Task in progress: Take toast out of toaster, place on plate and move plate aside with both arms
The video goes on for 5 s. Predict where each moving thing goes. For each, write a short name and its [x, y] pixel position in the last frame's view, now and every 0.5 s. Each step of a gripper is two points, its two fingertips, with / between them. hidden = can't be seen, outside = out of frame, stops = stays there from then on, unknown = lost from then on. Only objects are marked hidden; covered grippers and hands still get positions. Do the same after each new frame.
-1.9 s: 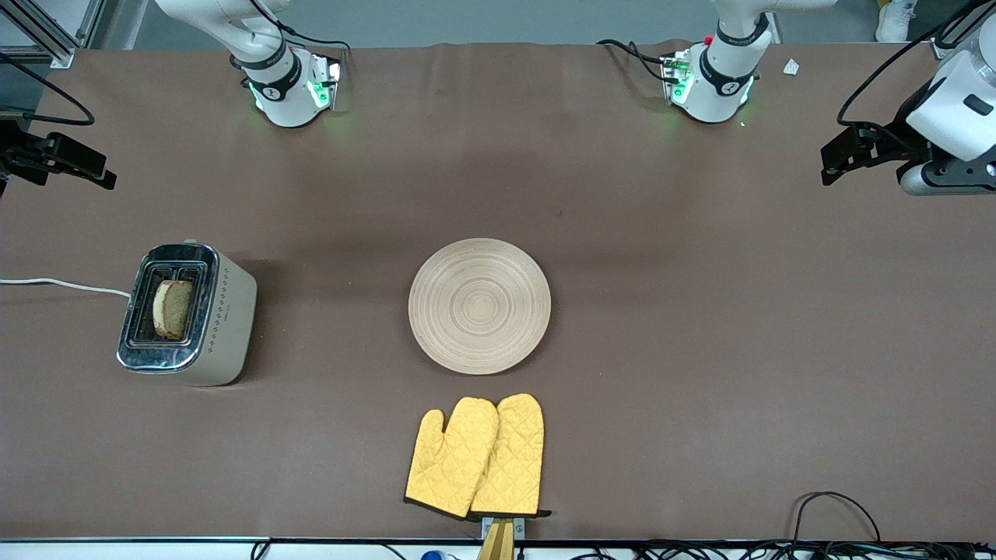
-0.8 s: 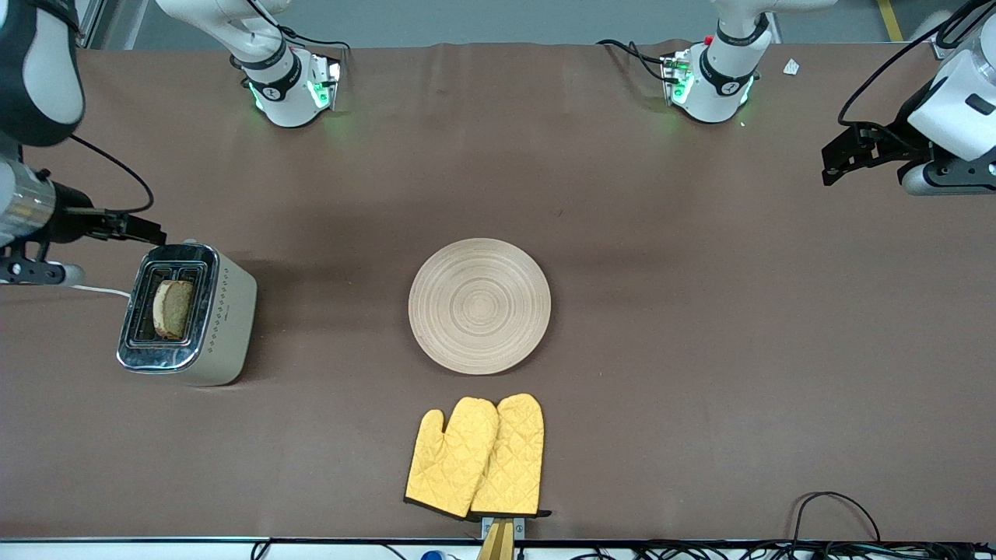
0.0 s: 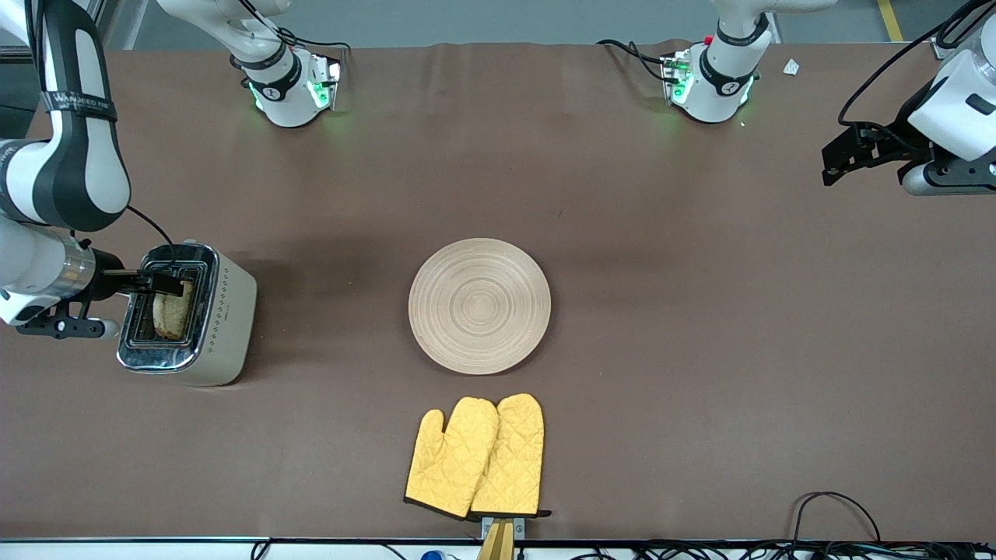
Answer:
robot's right gripper: [130, 288]/[179, 290] [139, 295]/[184, 297] [145, 299]/[182, 300] [147, 300]/[181, 301] [158, 300]/[174, 301] stops

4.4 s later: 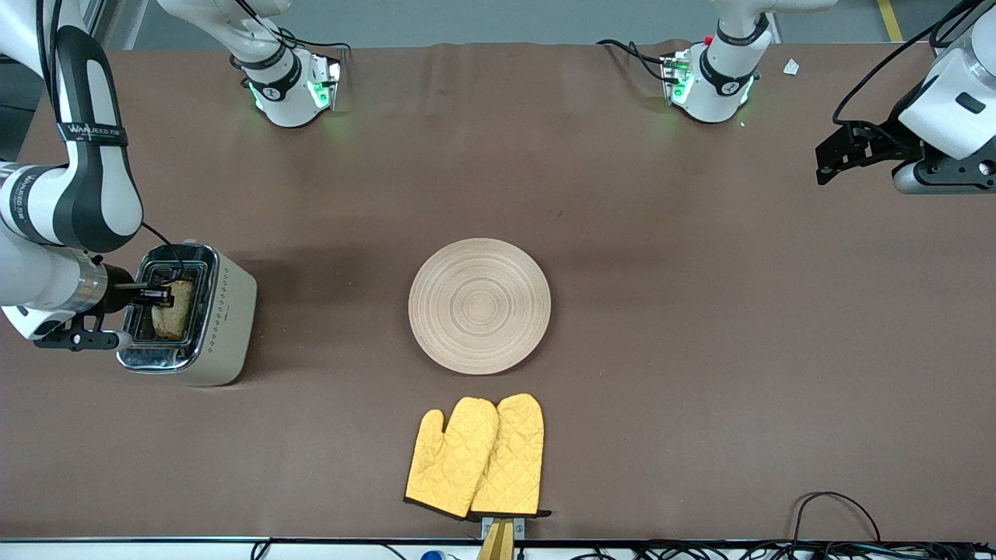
slice of toast: [176, 310] [174, 309] [172, 308] [164, 301] [155, 277] [258, 277] [354, 279] [425, 290] [473, 302] [464, 312] [454, 306]
robot's right gripper: [163, 301]/[170, 301] [164, 301]/[169, 301] [165, 301]/[168, 301] [149, 294]/[153, 295] [120, 255]/[124, 255] [215, 253]/[219, 252] [344, 262]/[347, 261] [425, 275]/[429, 274] [466, 286]/[469, 285] [440, 310]/[443, 309] [430, 300]/[433, 299]

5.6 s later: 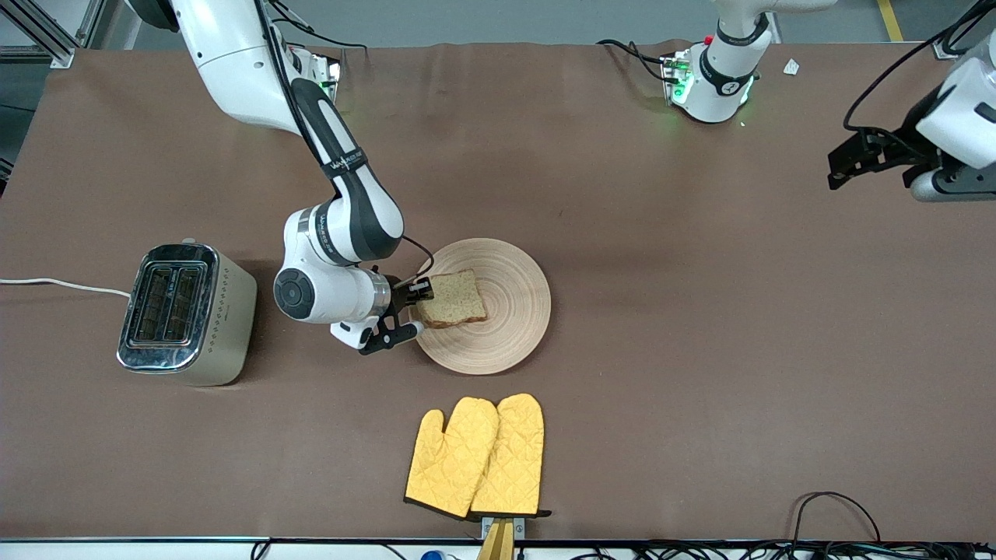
slice of toast: [450, 299] [448, 300] [448, 300] [448, 300] [448, 300] [448, 300] [448, 302] [447, 308] [455, 311] [488, 319] [583, 350]
round wooden plate: [479, 306] [479, 306] [479, 306] [479, 306] [479, 306] [479, 306] [479, 307] [478, 308] [488, 312] [526, 320] [622, 347]
robot's left gripper: [833, 184]/[902, 183] [774, 256]/[825, 258] [686, 290]/[724, 300] [615, 307]/[644, 322] [568, 310]/[586, 319] [540, 305]/[551, 311] [537, 307]/[545, 311] [536, 308]/[538, 309] [538, 311]/[540, 312] [598, 318]/[600, 320] [695, 338]/[696, 340]
robot's right gripper: [421, 299]/[432, 294] [382, 314]/[418, 300] [264, 298]/[308, 283] [137, 246]/[191, 234] [65, 194]/[125, 185] [46, 180]/[109, 174] stops

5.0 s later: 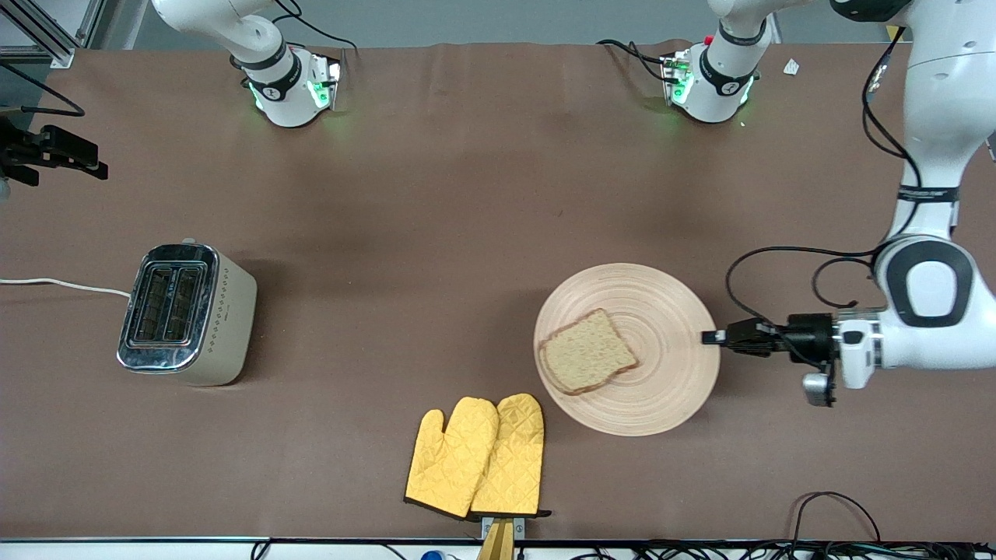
slice of toast: [588, 352] [666, 344] [711, 341] [716, 341] [710, 342] [704, 341] [717, 341] stops
round wooden plate: [627, 348] [706, 341] [747, 337] [748, 336] [740, 336] [739, 341] stops
robot's left gripper: [700, 338]/[701, 340] [779, 330]/[780, 332] [818, 326]/[819, 327] [819, 318]/[819, 319] [797, 320]/[796, 323] [812, 338]/[817, 343] [801, 331]/[833, 333] [752, 309]/[801, 308] [790, 271]/[856, 270] [850, 190]/[921, 188] [856, 191]/[923, 190]

